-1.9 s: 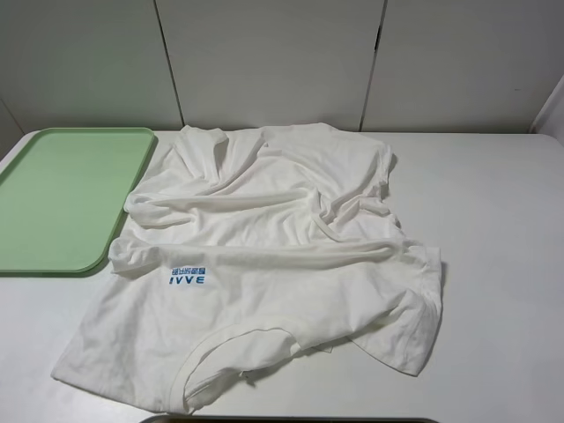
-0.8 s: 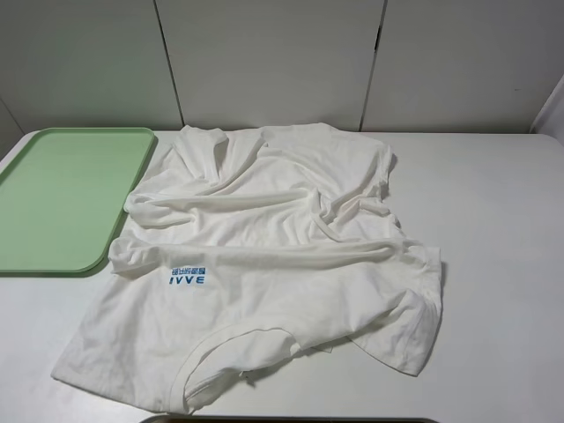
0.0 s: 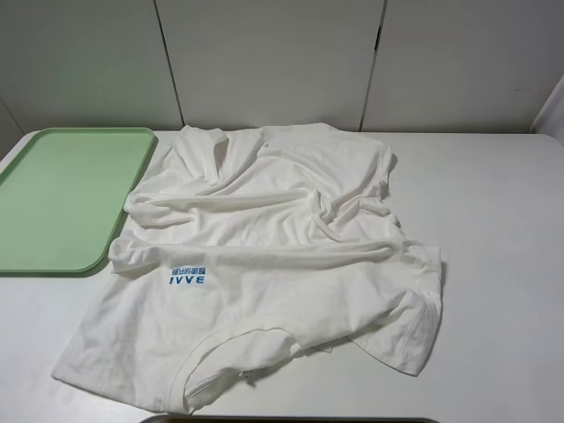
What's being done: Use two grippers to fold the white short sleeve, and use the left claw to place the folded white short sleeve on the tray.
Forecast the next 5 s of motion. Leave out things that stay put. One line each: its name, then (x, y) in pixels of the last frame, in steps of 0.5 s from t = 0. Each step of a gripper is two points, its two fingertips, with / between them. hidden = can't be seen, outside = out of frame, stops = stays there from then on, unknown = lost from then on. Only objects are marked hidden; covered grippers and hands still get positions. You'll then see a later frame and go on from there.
left gripper: outside outside outside (83, 283)/(17, 286) (122, 279)/(65, 281) (146, 287)/(109, 288) (147, 295)/(116, 295) (150, 298)/(121, 297) (152, 299)/(124, 300) (153, 296)/(127, 299) (158, 281)/(148, 284)
right gripper: outside outside outside (387, 258)/(444, 267) (386, 272)/(426, 278) (372, 282)/(405, 287) (367, 290)/(396, 294) (369, 290)/(396, 294) (372, 288)/(397, 291) (372, 286)/(395, 289) (370, 274)/(380, 277)

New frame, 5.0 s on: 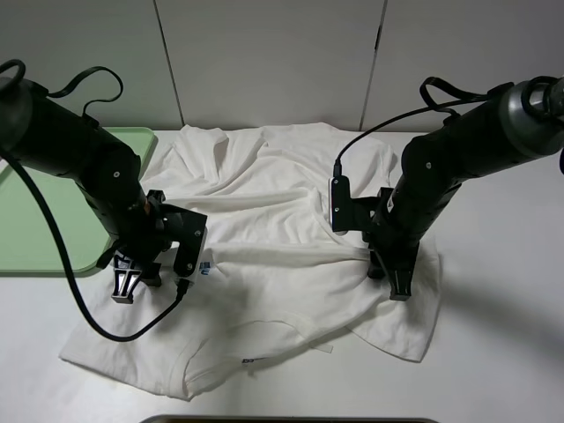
white short-sleeve shirt: (256, 260) (258, 257) (262, 238) (266, 219) (270, 194) (278, 154) (287, 129) (297, 104) (293, 126) (287, 155) (283, 181)
left gripper: (158, 282)/(148, 285) (161, 268)/(152, 271) (137, 232)/(129, 235) (113, 195)/(106, 198) (97, 150)/(90, 153) (102, 97)/(95, 100) outside outside outside outside outside
right gripper: (370, 274)/(380, 278) (370, 267)/(379, 271) (382, 234)/(390, 238) (394, 201)/(402, 206) (410, 166)/(417, 171) (428, 137)/(437, 144) outside outside outside outside outside

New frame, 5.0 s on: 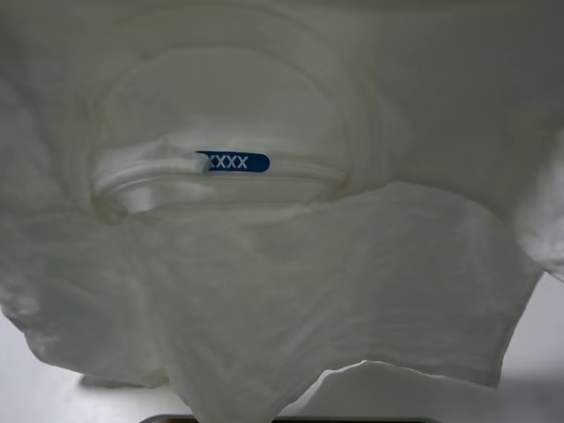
white short-sleeve shirt: (282, 181) (291, 187) (299, 193) (308, 200) (312, 213) (317, 220) (309, 233) (294, 246) stops
left gripper: outside outside outside (189, 117)/(183, 121) (188, 151)/(182, 155) (184, 171)/(181, 178) (177, 199)/(172, 212) (173, 217)/(160, 243) (179, 168)/(166, 197) (150, 75)/(139, 96) (113, 26)/(99, 43)
right gripper: outside outside outside (412, 90)/(419, 96) (422, 124)/(428, 130) (422, 130)/(429, 137) (431, 158)/(447, 159) (439, 188)/(470, 180) (440, 163)/(472, 154) (447, 135)/(493, 116) (452, 136)/(516, 108)

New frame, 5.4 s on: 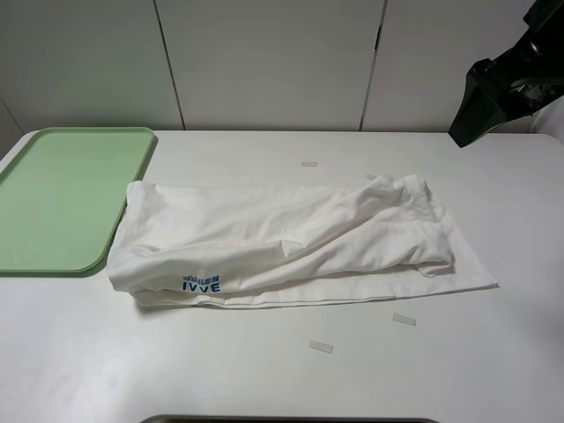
right gripper: (456, 145)/(524, 115) (454, 144)/(523, 114) (449, 141)/(519, 112) (447, 138)/(517, 111) (445, 137)/(516, 110) (442, 132)/(513, 109) (432, 131)/(503, 109) (419, 162)/(482, 143) (419, 213)/(475, 201) (422, 234)/(475, 225) (429, 240)/(468, 233)

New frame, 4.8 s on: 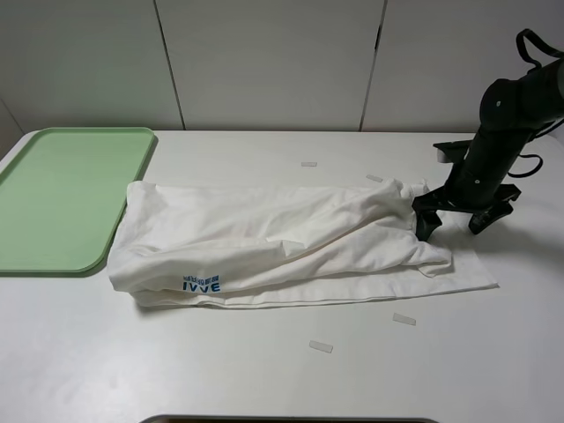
white short-sleeve shirt: (293, 244) (302, 244) (321, 241) (368, 233) (399, 221) (378, 229) (355, 235) stops
right gripper: (423, 241)/(474, 233) (435, 239)/(462, 234) (454, 230)/(462, 228) (498, 198)/(504, 196) (527, 154)/(534, 152) (459, 174)/(465, 172) (401, 206)/(408, 202) (371, 206)/(413, 177) (368, 139)/(427, 105) (392, 159)/(446, 133) (375, 201)/(423, 178)

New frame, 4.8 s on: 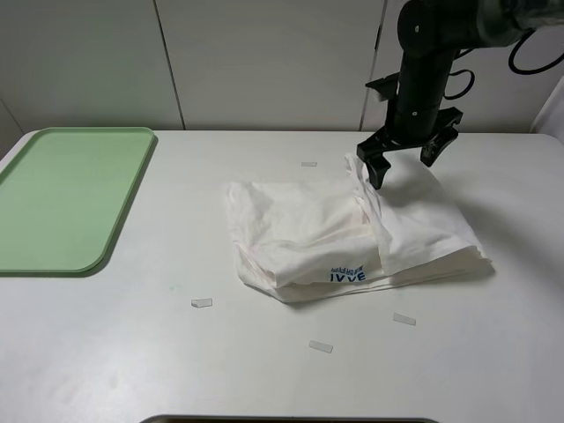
right gripper: (376, 189)/(426, 166) (375, 216)/(420, 193) (398, 161)/(456, 137) (433, 139)/(504, 112) (501, 199)/(562, 167) outside outside outside outside outside outside

